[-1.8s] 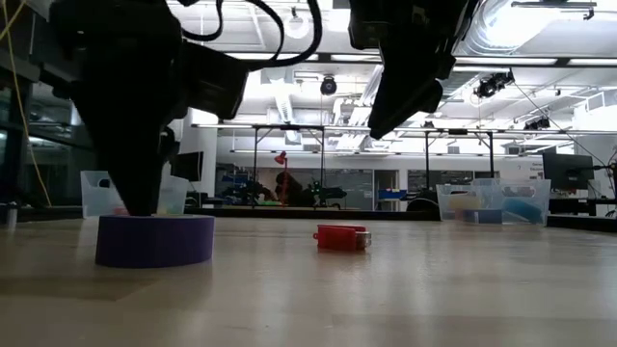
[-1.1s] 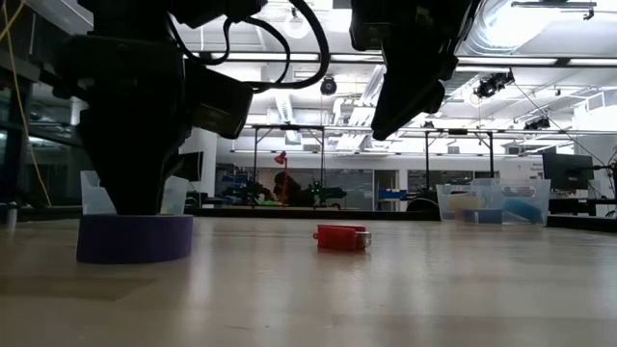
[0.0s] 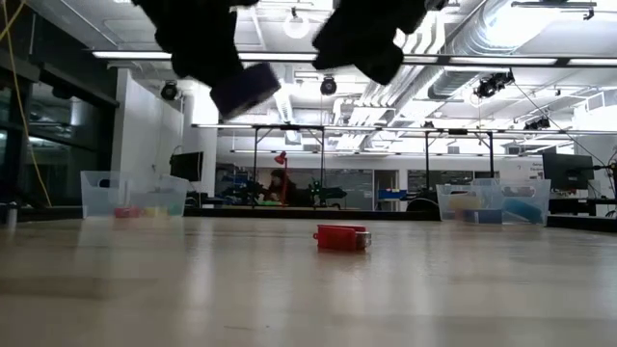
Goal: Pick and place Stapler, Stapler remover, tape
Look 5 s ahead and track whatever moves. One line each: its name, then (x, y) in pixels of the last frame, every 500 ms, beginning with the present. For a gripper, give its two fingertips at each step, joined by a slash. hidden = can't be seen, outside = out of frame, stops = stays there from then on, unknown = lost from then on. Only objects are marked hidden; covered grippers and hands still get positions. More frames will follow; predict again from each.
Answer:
purple tape roll: (245, 91) (261, 23) (266, 7) hidden hidden (292, 1) (345, 84) (399, 132) (451, 142) (487, 165) (485, 190)
robot's left gripper: (249, 110)/(250, 108) (266, 42)/(267, 41) (277, 15)/(279, 13) outside outside outside (253, 5)/outside (227, 53)/(231, 60) (231, 76)/(229, 87) (229, 87)/(228, 97) (230, 88)/(228, 98)
robot's right gripper: (317, 50)/(318, 67) (290, 19)/(292, 41) outside/(284, 6) outside outside outside (342, 81)/(343, 83) (385, 134)/(388, 134) (441, 140)/(445, 140) (476, 171)/(479, 171) (470, 189)/(476, 189)

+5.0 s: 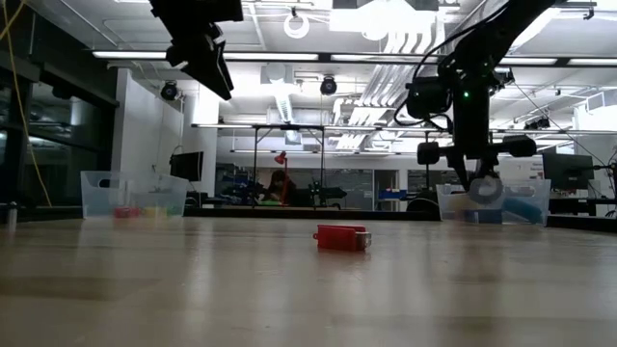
purple tape roll: (485, 190) (477, 202) (474, 207) stops
robot's right gripper: (470, 189)/(476, 189) (463, 194)/(478, 193) (438, 173)/(460, 174) (395, 148)/(413, 153) (376, 130)/(390, 138) (376, 178)/(386, 183) (388, 204)/(393, 211) (395, 227)/(397, 230) (375, 245)/(381, 246) (361, 250)/(365, 246) (338, 251)/(351, 246)

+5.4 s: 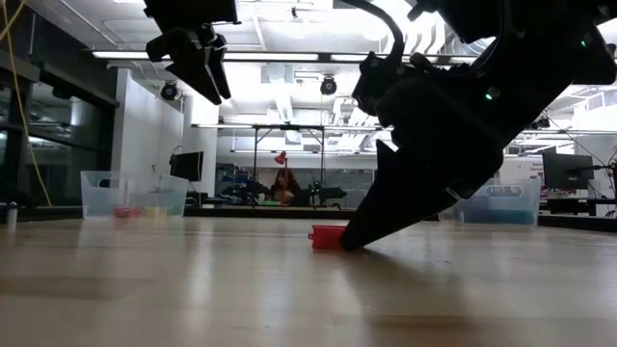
small red stapler: (336, 238) (335, 238) (333, 238) (333, 238) (331, 238) (327, 239) (324, 239) (288, 198) (267, 168) (264, 147) (252, 113)
robot's left gripper: (227, 97)/(218, 103) (227, 97)/(218, 104) (227, 97)/(218, 104) (227, 97)/(218, 104) (226, 98)/(217, 104) (226, 98)/(217, 104) (226, 98)/(217, 104) (228, 97)/(219, 103) (247, 87)/(236, 91) stops
robot's right gripper: (347, 255)/(356, 250) (351, 255)/(356, 253) (357, 262)/(362, 258) (354, 270)/(354, 257) (348, 273)/(344, 260) (347, 270)/(345, 263) (339, 260)/(338, 254) (308, 218)/(310, 214) (275, 175)/(275, 171) (265, 147)/(267, 143) (251, 92)/(254, 90)

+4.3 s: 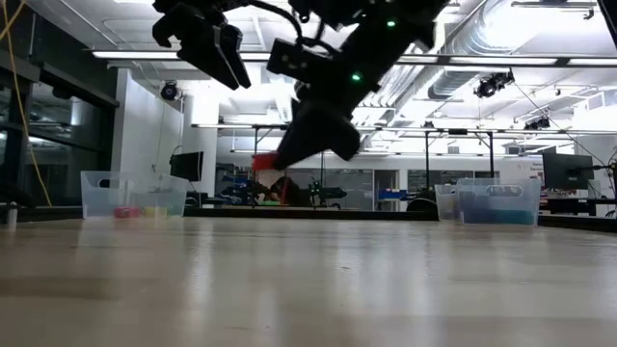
small red stapler: (269, 161) (257, 126) (245, 92) (242, 84) (241, 84) (241, 85) (239, 85) (236, 85) (226, 91) (192, 121) (159, 152)
robot's left gripper: (248, 86)/(236, 88) (248, 86)/(233, 88) (248, 86)/(234, 90) (248, 88)/(234, 93) (245, 89)/(238, 91) (244, 89)/(240, 90) (243, 89)/(240, 90) (242, 91)/(239, 92) (227, 81)/(227, 83) (183, 75)/(185, 78) (149, 146)/(153, 147)
robot's right gripper: (278, 168)/(279, 162) (245, 100)/(248, 98) (253, 92)/(256, 91) (248, 87)/(253, 87) (249, 88)/(254, 88) (249, 88)/(254, 88) (249, 89)/(258, 88) (264, 90)/(275, 90) (287, 71)/(299, 74) stops

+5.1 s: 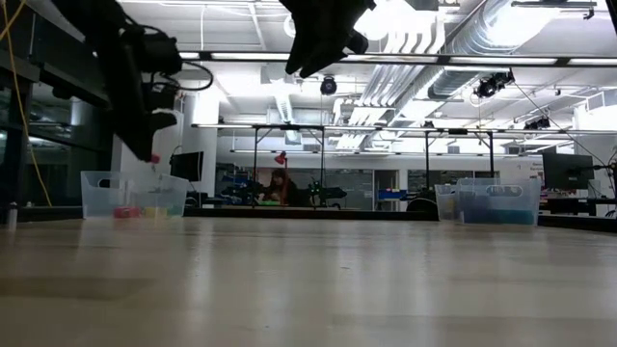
small red stapler: (152, 158) (142, 177) (131, 195) (122, 210) stops
robot's left gripper: (144, 155)/(148, 157) (131, 179)/(136, 180) (134, 183)/(139, 184) (135, 183)/(151, 184) (175, 143)/(183, 137) (176, 95)/(176, 88) (190, 85)/(185, 74) (182, 89)/(178, 78) (175, 79)/(173, 71) (172, 69)/(169, 60) (165, 41)/(152, 32)
robot's right gripper: (291, 73)/(303, 76) (291, 74)/(304, 78) (293, 75)/(305, 79) (296, 78)/(308, 82) (312, 67)/(323, 75) (342, 53)/(354, 71) (405, 44)/(407, 68) (446, 19)/(437, 45) (459, 25)/(446, 50) (482, 24)/(468, 47) (473, 72)/(466, 91)

